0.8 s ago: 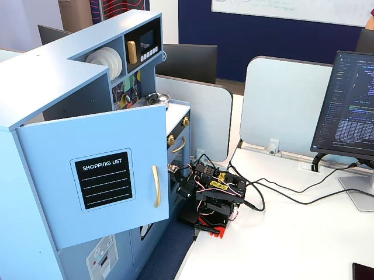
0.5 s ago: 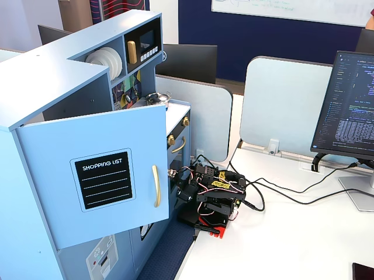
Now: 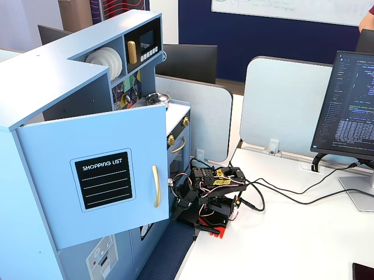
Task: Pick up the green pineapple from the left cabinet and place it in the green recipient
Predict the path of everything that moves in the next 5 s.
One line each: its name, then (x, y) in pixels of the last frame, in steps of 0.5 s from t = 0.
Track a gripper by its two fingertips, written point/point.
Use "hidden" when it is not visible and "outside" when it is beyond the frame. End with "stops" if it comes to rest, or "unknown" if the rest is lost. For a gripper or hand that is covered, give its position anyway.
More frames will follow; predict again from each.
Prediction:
black robot gripper: (169, 219)/(171, 216) (155, 212)/(157, 209) (145, 207)/(148, 201) (135, 202)/(139, 193) (126, 197)/(130, 186) (119, 195)/(124, 184) (114, 194)/(119, 183) (110, 193)/(115, 183) (108, 193)/(112, 184) (107, 192)/(110, 185) (107, 188)/(110, 181)

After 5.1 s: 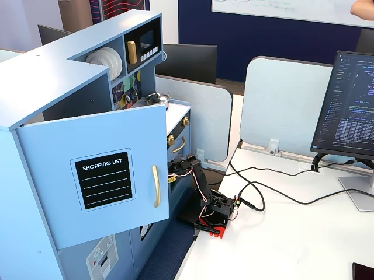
green toy pineapple: hidden hidden hidden hidden (129, 107) (120, 106) hidden hidden hidden hidden hidden
black robot gripper: (108, 187)/(110, 180) (126, 174)/(130, 167) (138, 139)/(142, 132) (134, 122)/(139, 116) (128, 111)/(132, 105) (119, 111)/(124, 105) (119, 113)/(125, 106) (118, 116)/(127, 107) (133, 128)/(140, 119) (145, 160)/(148, 155) (153, 179)/(156, 175)

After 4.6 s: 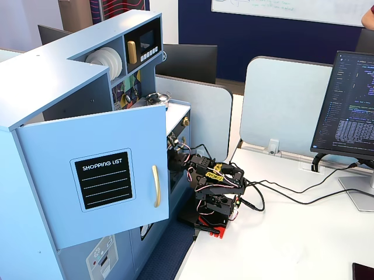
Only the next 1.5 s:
black robot gripper: (147, 167)/(150, 163) (155, 181)/(158, 178) (163, 195)/(166, 192) (172, 209)/(174, 207)

